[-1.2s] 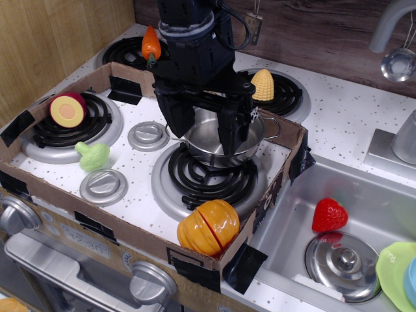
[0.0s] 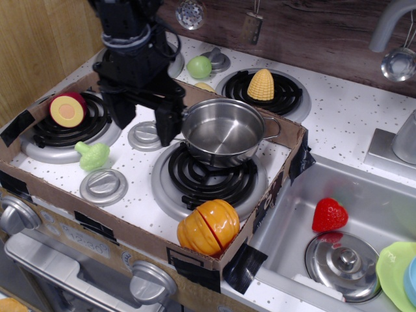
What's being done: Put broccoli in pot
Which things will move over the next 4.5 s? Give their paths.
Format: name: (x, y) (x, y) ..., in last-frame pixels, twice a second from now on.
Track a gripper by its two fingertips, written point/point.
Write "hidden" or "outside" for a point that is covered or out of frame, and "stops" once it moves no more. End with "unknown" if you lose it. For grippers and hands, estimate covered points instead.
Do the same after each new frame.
light green toy broccoli: (93, 156) (93, 156) (93, 156) (96, 156) (101, 155) (140, 135) (178, 114) (214, 102) (233, 123) (222, 139)
black robot gripper: (123, 128)/(165, 146) (93, 141)/(134, 156) (62, 153)/(103, 167) (72, 156)/(107, 168) (81, 155)/(112, 166) (118, 135)/(154, 146) (155, 116)/(195, 126) (190, 104)/(232, 114) (215, 117)/(256, 126) (222, 117)/(266, 127)

